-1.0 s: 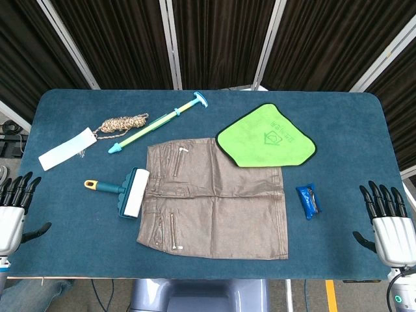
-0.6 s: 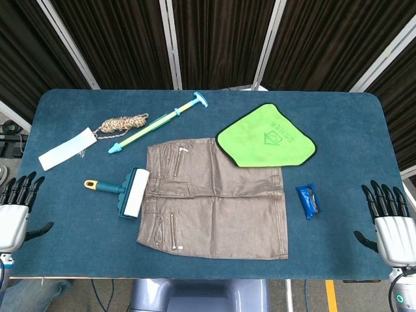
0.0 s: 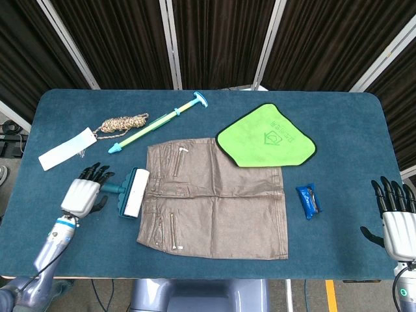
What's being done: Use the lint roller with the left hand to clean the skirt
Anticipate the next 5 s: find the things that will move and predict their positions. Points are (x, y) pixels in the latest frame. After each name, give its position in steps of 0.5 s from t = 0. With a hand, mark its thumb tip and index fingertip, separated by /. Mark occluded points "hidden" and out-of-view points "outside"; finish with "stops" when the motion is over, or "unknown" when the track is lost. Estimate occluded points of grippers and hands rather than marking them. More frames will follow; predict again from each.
teal lint roller with white roll: (125, 191) (125, 191) (125, 191) (126, 191) (128, 185) (142, 176) (161, 178) (184, 188) (211, 208) (221, 217) (199, 203)
left robot hand: (106, 196)/(114, 174) (112, 196)/(120, 176) (117, 195)/(124, 180) (119, 194)/(124, 181) (120, 187)/(126, 173) (135, 176)/(141, 162) (157, 177)/(163, 164) (181, 184)/(188, 174) (207, 194)/(216, 195) (217, 200)/(227, 205) (194, 185)/(204, 191)
right robot hand: (361, 228)/(372, 181) (365, 228)/(378, 181) (364, 227)/(377, 180) (365, 227)/(377, 180) (364, 226)/(377, 180) (364, 225)/(377, 179) (365, 224)/(379, 177) (368, 222)/(383, 176) (371, 222)/(387, 175) stops

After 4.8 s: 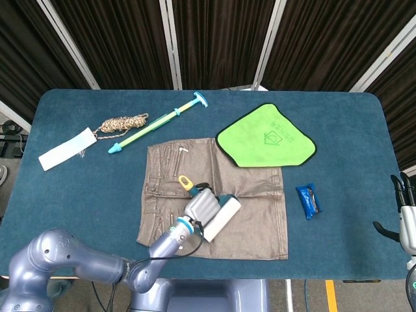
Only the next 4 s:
teal lint roller with white roll: (213, 211) (177, 191) (182, 194) (199, 206) (209, 213) (187, 199) (150, 184) (135, 179) (119, 179)
left robot hand: (209, 194)/(218, 199) (172, 173)/(182, 178) (177, 176)/(187, 181) (193, 188)/(203, 191) (203, 194)/(213, 197) (181, 180)/(190, 184) (143, 164)/(151, 167) (126, 163)/(135, 166) (111, 169)/(119, 167)

